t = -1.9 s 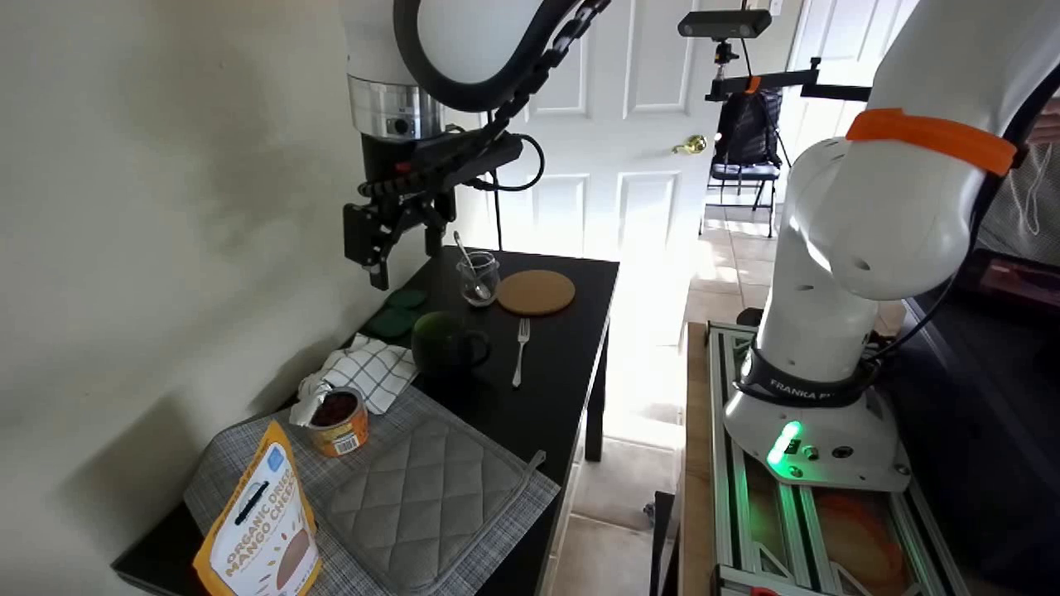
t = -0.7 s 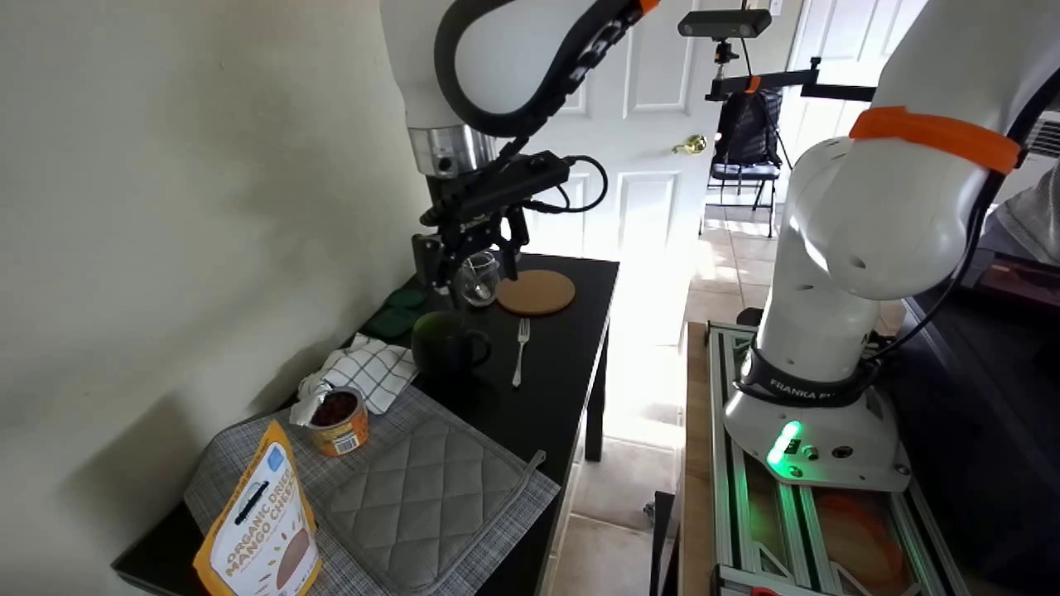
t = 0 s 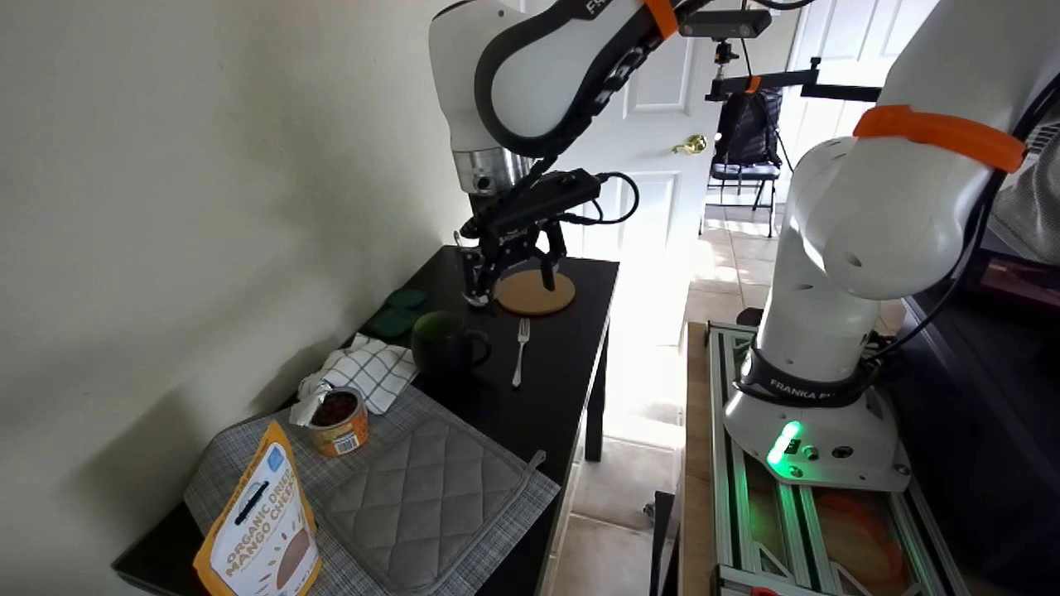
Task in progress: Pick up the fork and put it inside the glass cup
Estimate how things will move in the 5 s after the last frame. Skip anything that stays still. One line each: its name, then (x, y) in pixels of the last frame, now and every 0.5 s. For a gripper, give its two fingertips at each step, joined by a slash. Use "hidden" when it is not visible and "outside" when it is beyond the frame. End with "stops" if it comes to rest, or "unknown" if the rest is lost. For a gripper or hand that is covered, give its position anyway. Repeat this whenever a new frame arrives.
gripper: (547, 289)/(496, 314) (575, 294)/(527, 310) (574, 292)/(529, 306) (575, 301)/(530, 314) (559, 308)/(516, 314) (547, 320)/(503, 324) (544, 324)/(499, 328) (553, 329)/(508, 334) (549, 334)/(504, 339) (540, 346)/(504, 350) (526, 352)/(506, 354)

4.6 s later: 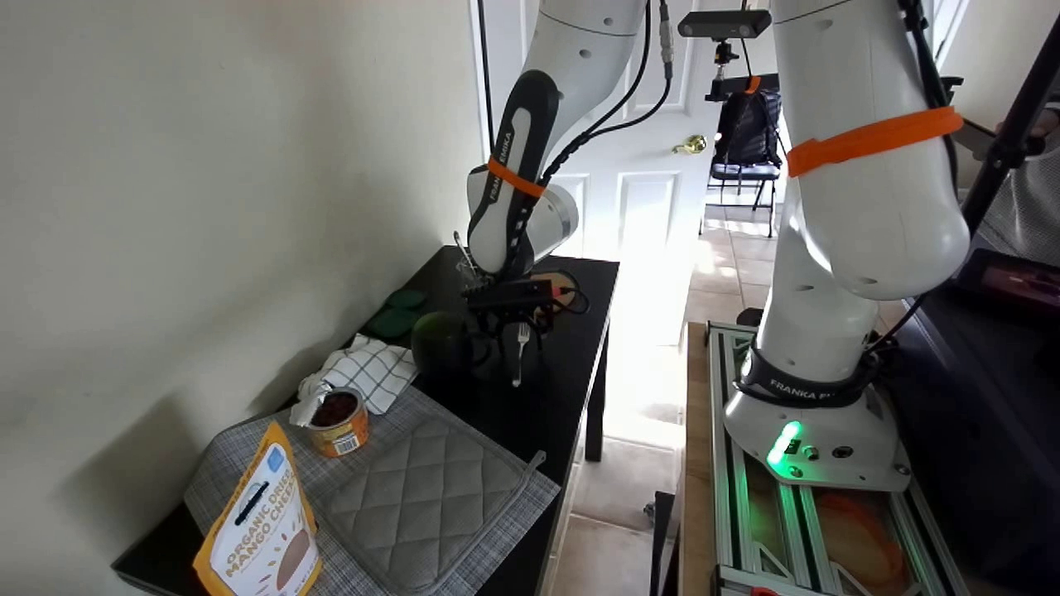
silver fork: (520, 351) (523, 344) (526, 336) (533, 311) (526, 262) (520, 217) (518, 215) (515, 213) (507, 209) (489, 197) (486, 197)
gripper: (539, 348)/(504, 352) (525, 352)/(510, 353) (523, 350)/(518, 350) (538, 316)/(534, 316) (527, 268)/(524, 266) (515, 226)/(513, 223) (512, 222)/(510, 219) (512, 222)/(510, 219) (506, 219)/(504, 216) (487, 202)/(485, 199) (481, 207)/(480, 204)

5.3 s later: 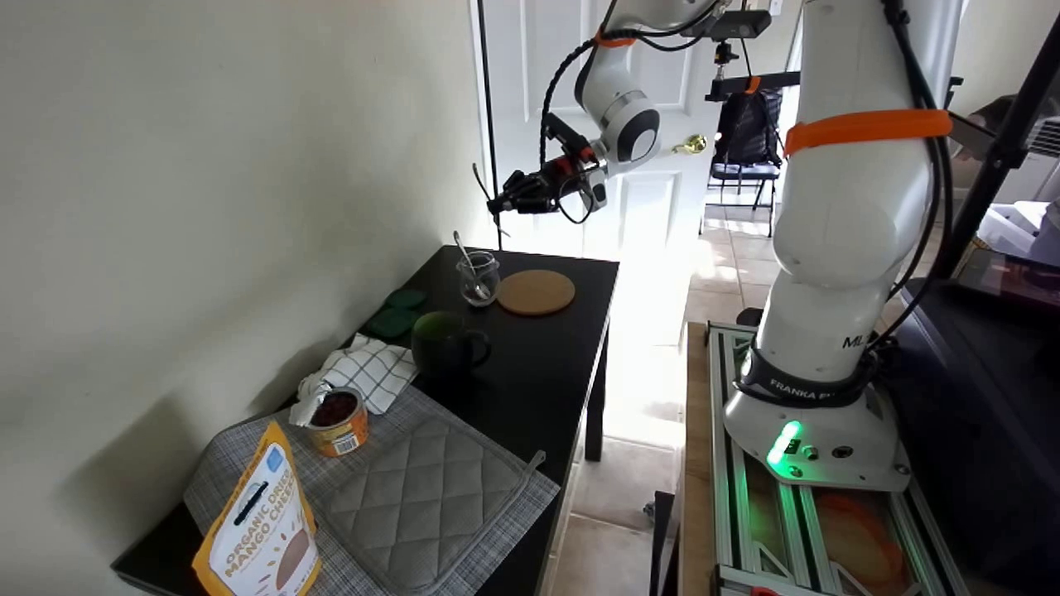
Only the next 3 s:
silver fork: (490, 202) (493, 204) (473, 202) (457, 214) (457, 235) (468, 251) (476, 269)
gripper: (491, 214)/(489, 212) (496, 214)/(495, 212) (473, 210)/(472, 209) (456, 223)/(455, 221) (454, 244)/(453, 243) (470, 262)/(469, 261) (485, 262)/(480, 257)

